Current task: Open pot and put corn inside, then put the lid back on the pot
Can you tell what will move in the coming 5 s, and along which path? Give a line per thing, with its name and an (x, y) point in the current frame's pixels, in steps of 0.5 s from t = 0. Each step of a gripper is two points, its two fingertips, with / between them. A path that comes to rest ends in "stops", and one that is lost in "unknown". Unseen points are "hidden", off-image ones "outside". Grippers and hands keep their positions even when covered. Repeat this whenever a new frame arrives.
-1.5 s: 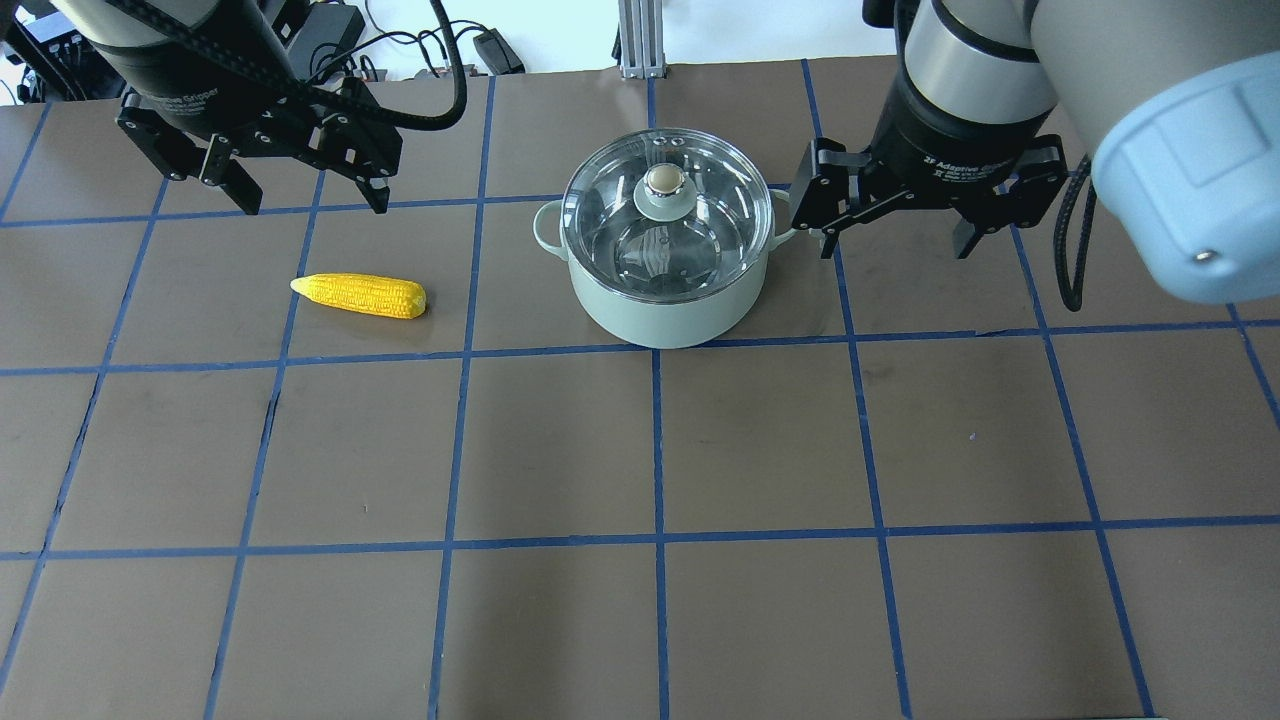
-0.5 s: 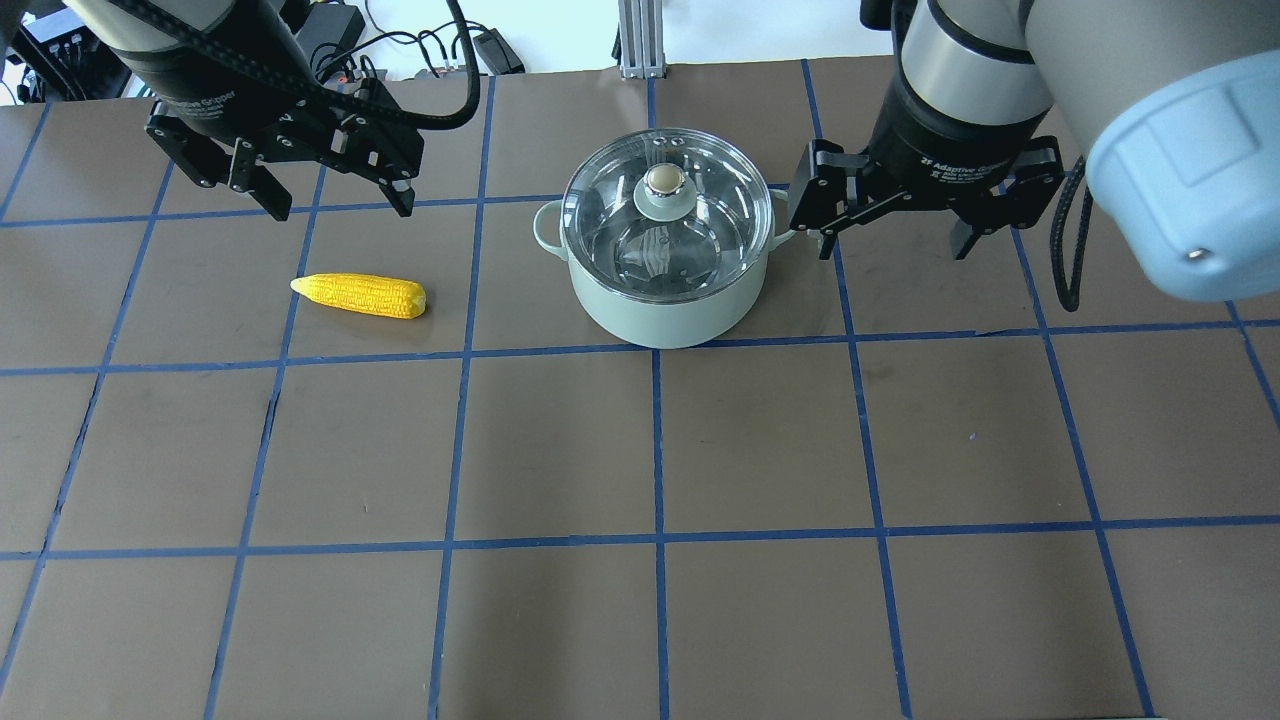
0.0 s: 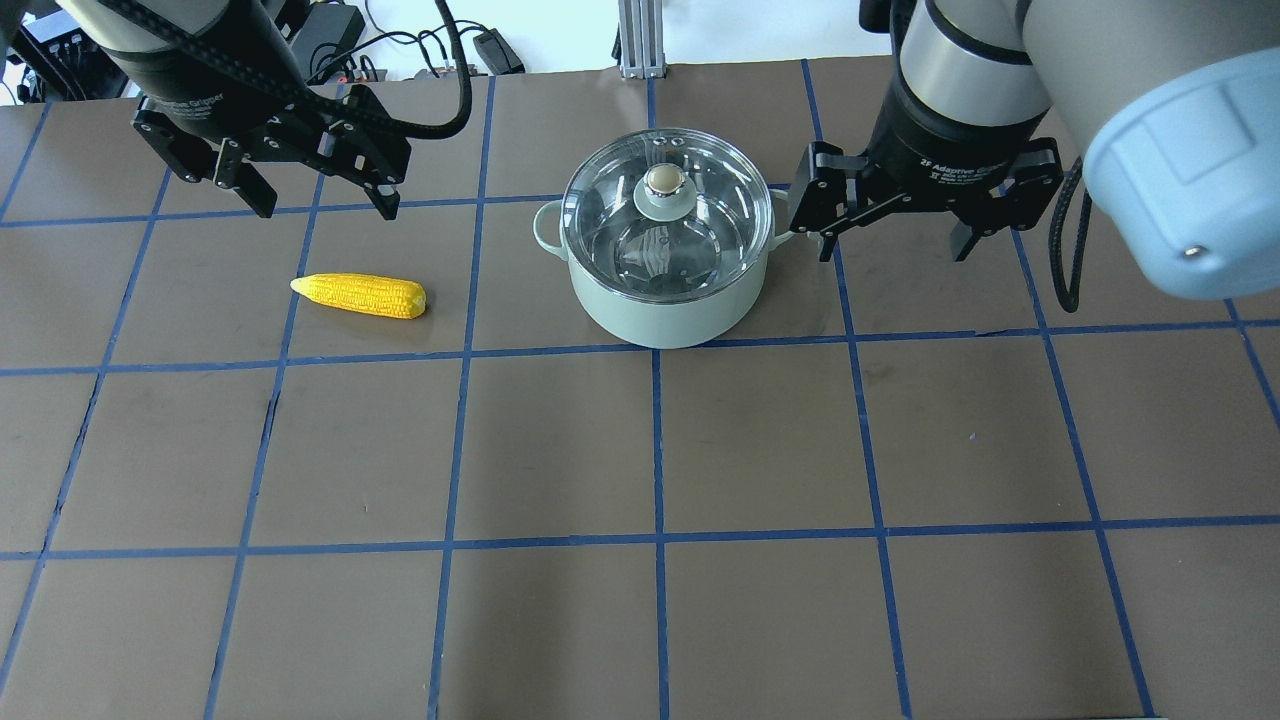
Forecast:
glass pot lid: (666, 212) (666, 212) (666, 212) (666, 212) (666, 212) (666, 212) (670, 194) (761, 190) (850, 202) (884, 220) (886, 222)
robot's left gripper: (267, 204)/(380, 202) (239, 209)/(346, 184) (207, 225)/(306, 186) (251, 290)/(320, 228) (285, 302)/(330, 235) (294, 297)/(333, 233) (308, 288)/(342, 227) (319, 288)/(349, 229) (337, 299)/(365, 243) (350, 300)/(376, 245) (348, 309)/(377, 256)
robot's right gripper: (826, 246)/(947, 246) (785, 143)/(896, 144) (659, 144)/(744, 145) (629, 171)/(706, 169) (631, 177)/(703, 178) (649, 184)/(688, 184) (649, 156)/(692, 157) (730, 142)/(782, 143) (852, 164)/(910, 164) (858, 170)/(916, 169) (860, 171)/(918, 171)

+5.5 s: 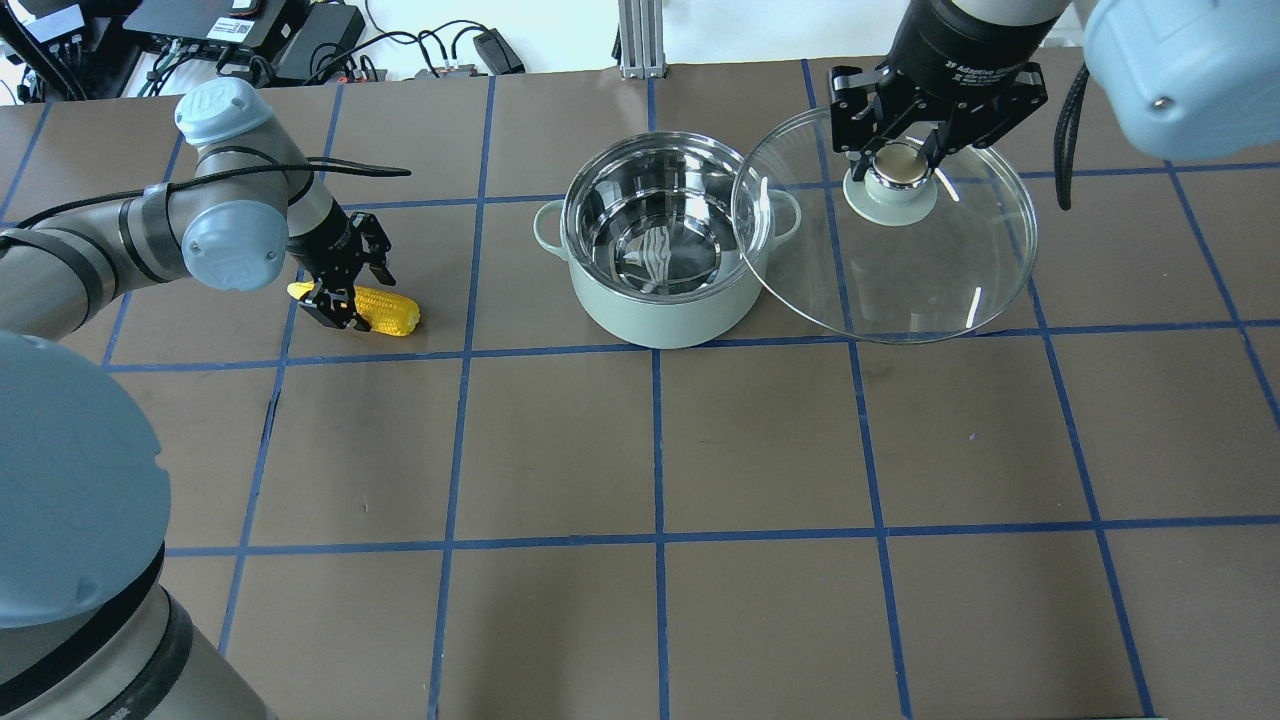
yellow corn cob: (358, 306) (358, 301) (358, 297) (403, 264) (469, 203) (576, 182) (607, 187) (628, 196) (641, 205) (653, 210) (664, 219)
robot's left gripper: (361, 329)/(388, 278) (381, 319)/(394, 293) (374, 306)/(381, 286) (452, 259)/(453, 239) (531, 190)/(526, 169) (615, 178)/(607, 157) (650, 197)/(643, 177) (670, 199)/(663, 178) (681, 209)/(674, 188) (690, 214)/(684, 193) (697, 199)/(690, 173)

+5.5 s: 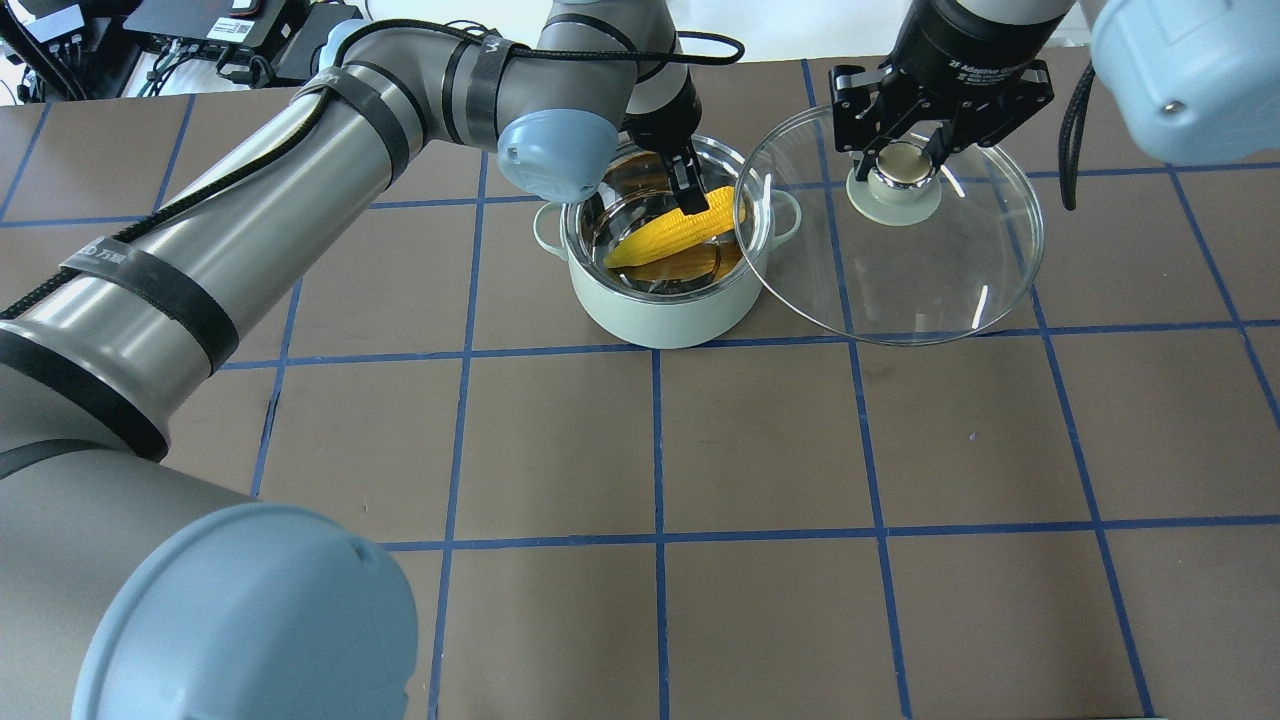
glass pot lid: (890, 224) (886, 221) (880, 217) (822, 192) (710, 184) (660, 194) (661, 204) stops
robot's left gripper: (699, 205)/(685, 158) (695, 193)/(686, 142) (645, 146)/(665, 85) (437, 87)/(488, 27) (269, 61)/(358, 27) (240, 103)/(340, 97) (248, 154)/(347, 158) (257, 166)/(354, 172) (260, 172)/(356, 177) (256, 181)/(355, 178) (261, 197)/(360, 188)
robot's right gripper: (862, 171)/(921, 170) (862, 170)/(920, 170) (856, 169)/(914, 168) (803, 141)/(856, 143) (638, 145)/(681, 149) (633, 159)/(675, 162) (642, 167)/(683, 170) (644, 175)/(685, 178) stops

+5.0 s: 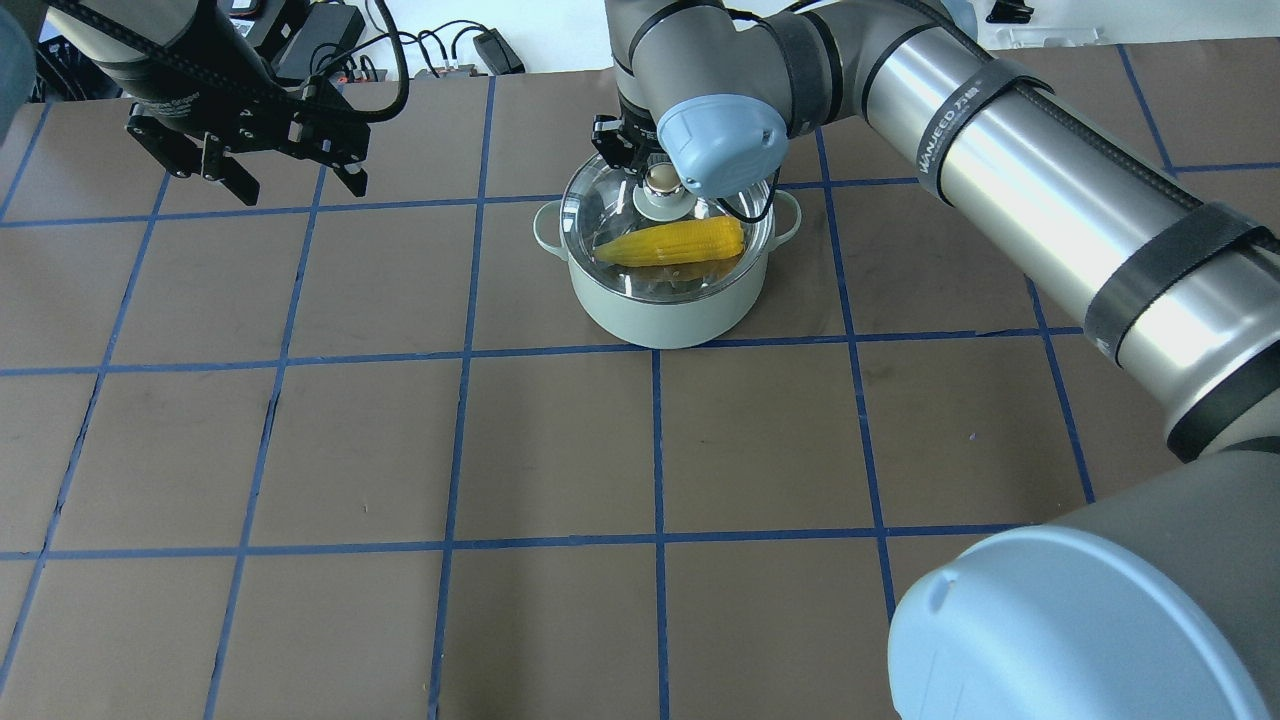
robot's right gripper: (648, 182)/(689, 184) (648, 174)/(688, 175) (650, 174)/(691, 175) (651, 178)/(691, 179) (651, 178)/(692, 180) (647, 181)/(687, 183) (646, 183)/(687, 185) (640, 178)/(697, 181) (682, 147)/(773, 153) (851, 218)/(970, 220) (869, 237)/(993, 238)

